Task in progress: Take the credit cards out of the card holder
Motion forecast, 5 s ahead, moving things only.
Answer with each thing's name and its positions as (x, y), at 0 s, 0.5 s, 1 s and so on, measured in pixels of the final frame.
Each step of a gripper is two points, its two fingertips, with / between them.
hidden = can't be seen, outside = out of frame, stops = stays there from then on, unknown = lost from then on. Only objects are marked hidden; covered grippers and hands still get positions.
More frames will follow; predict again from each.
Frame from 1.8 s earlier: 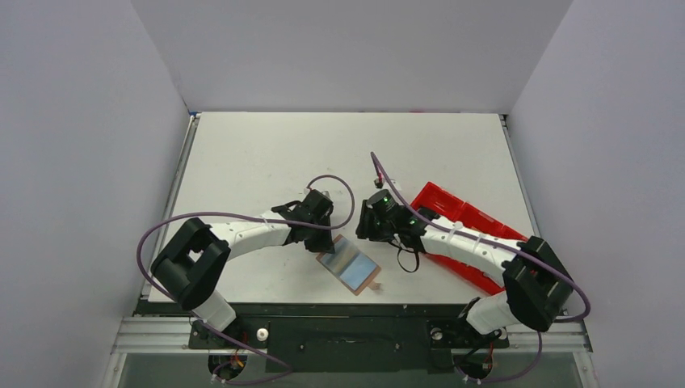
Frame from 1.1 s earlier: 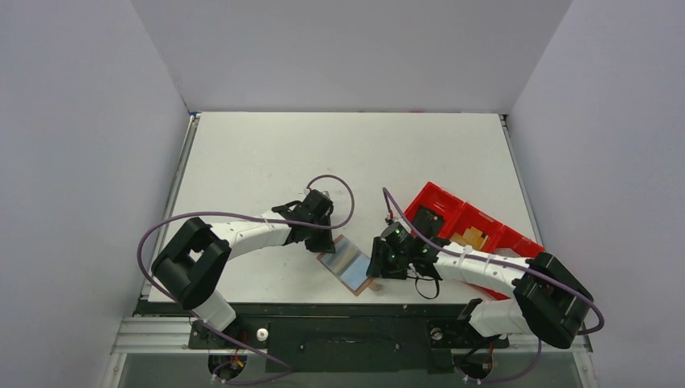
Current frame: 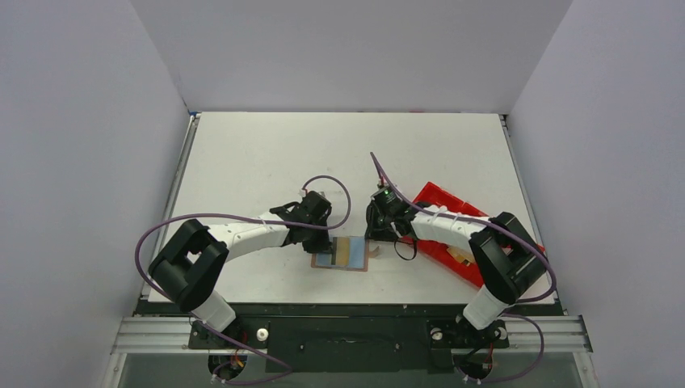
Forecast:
gold card with black stripe: (340, 252) (340, 252) (340, 252) (340, 252) (341, 252) (346, 250) (350, 248) (353, 242) (354, 231) (347, 217) (343, 212)
robot's left gripper: (331, 251)/(331, 251) (331, 251)/(331, 251) (330, 250)/(330, 250) (331, 250)/(331, 250) (331, 250)/(331, 250) (330, 250)/(330, 250) (329, 248)/(329, 248) (327, 246)/(327, 246) (328, 227)/(335, 225) (334, 214)/(342, 210) (335, 215)/(342, 211)
robot's right gripper: (362, 238)/(367, 239) (357, 223)/(362, 225) (342, 245)/(347, 247) (341, 247)/(345, 249) (342, 250)/(344, 251) (344, 249)/(344, 249) (352, 247)/(352, 247) (357, 241)/(357, 241) (358, 230)/(358, 230) (350, 213)/(350, 213) (348, 209)/(348, 209)

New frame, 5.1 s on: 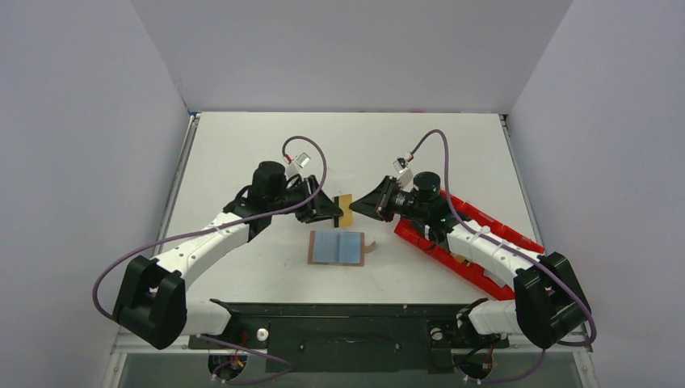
gold card with black stripe: (342, 211) (349, 206) (355, 201) (387, 212) (434, 231) (459, 246) (460, 249) (459, 251) hidden (459, 251) hidden
robot's left gripper: (338, 214)/(342, 212) (344, 211)/(344, 211) (348, 202)/(348, 202) (333, 217)/(339, 212) (322, 227)/(331, 224) (322, 228)/(331, 225) (322, 226)/(331, 224) (322, 227)/(331, 224) (318, 226)/(328, 223) (295, 226)/(305, 221) (275, 226)/(285, 220)
robot's right gripper: (348, 209)/(348, 209) (347, 205)/(351, 211) (349, 208)/(349, 208) (378, 216)/(378, 216) (429, 238)/(429, 238) (455, 246)/(455, 246) (456, 238)/(456, 238) (453, 238)/(459, 246) (444, 228)/(456, 238) (369, 227)/(383, 231) (319, 239)/(333, 239)

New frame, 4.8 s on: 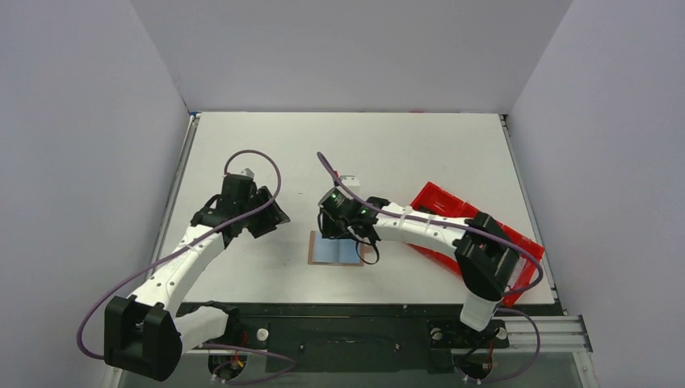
robot's left gripper: (278, 226)/(288, 219) (273, 230)/(284, 223) (274, 232)/(284, 225) (281, 236)/(291, 230) (298, 241)/(307, 236) (311, 242)/(317, 239) (318, 243)/(318, 243) (318, 243)/(318, 243) (335, 234)/(335, 234) (344, 242)/(344, 242) (341, 232)/(341, 232)
robot's right gripper: (323, 233)/(338, 234) (315, 245)/(330, 244) (314, 248)/(329, 247) (314, 249)/(324, 247) (324, 246)/(324, 246) (325, 246)/(325, 246) (323, 246)/(326, 245) (326, 243)/(333, 242) (344, 223)/(352, 223) (352, 230)/(360, 230) (339, 236)/(346, 236)

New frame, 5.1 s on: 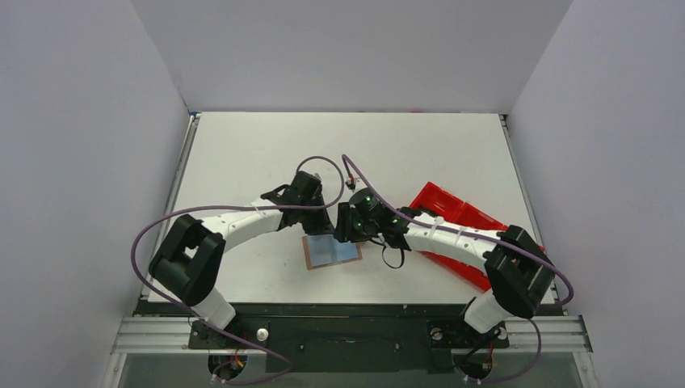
robot's left gripper: (335, 231)/(335, 231) (307, 245)/(307, 245) (303, 246)/(303, 246) (303, 247)/(303, 247) (304, 247)/(304, 247) (307, 251)/(307, 251) (313, 248)/(313, 248) (316, 247)/(316, 247) (332, 240)/(332, 240) (342, 240)/(342, 240) (339, 237)/(340, 237)
robot's right gripper: (331, 238)/(339, 237) (315, 250)/(327, 248) (313, 254)/(326, 250) (314, 253)/(322, 250) (317, 248)/(317, 248) (318, 248)/(318, 248) (318, 248)/(320, 248) (322, 238)/(328, 238) (345, 215)/(357, 216) (351, 222)/(365, 223) (346, 228)/(359, 228)

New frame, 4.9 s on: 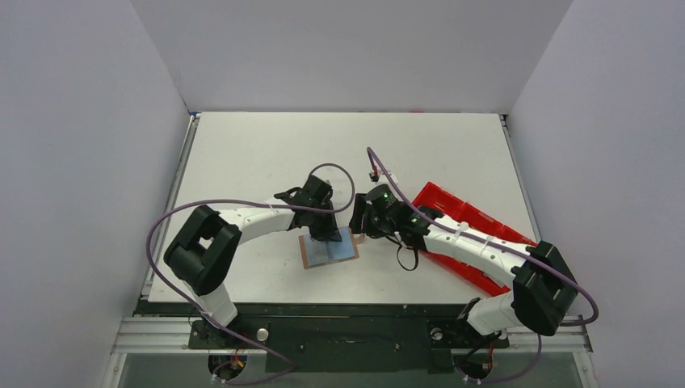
robot's left gripper: (340, 239)/(341, 239) (322, 236)/(323, 236) (308, 247)/(309, 247) (309, 248)/(309, 248) (311, 246)/(311, 246) stops
robot's right gripper: (347, 227)/(361, 227) (331, 233)/(341, 233) (318, 244)/(324, 244) (317, 246)/(322, 246) (319, 243)/(323, 244) stops

